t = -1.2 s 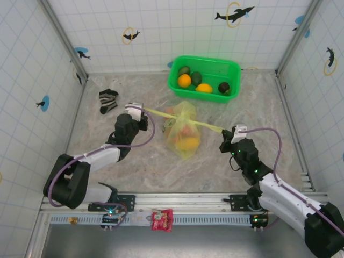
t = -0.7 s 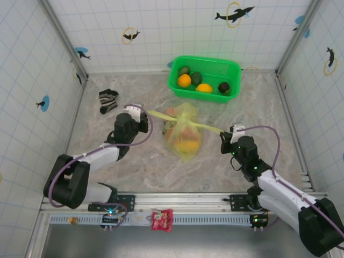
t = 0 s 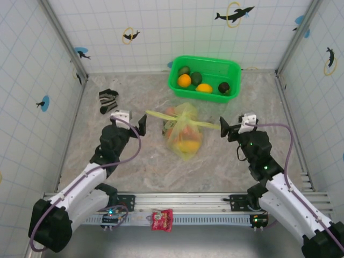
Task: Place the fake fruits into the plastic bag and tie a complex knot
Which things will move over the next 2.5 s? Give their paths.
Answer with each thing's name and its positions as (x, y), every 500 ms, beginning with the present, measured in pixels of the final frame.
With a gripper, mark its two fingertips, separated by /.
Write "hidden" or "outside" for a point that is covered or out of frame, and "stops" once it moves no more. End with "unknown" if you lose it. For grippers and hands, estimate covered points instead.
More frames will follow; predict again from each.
robot's left gripper: (126, 111)/(145, 115) (104, 133)/(123, 131) (101, 138)/(119, 134) stops
robot's right gripper: (221, 117)/(242, 113) (239, 119)/(259, 121) (244, 135)/(262, 140) (238, 133)/(256, 136) stops

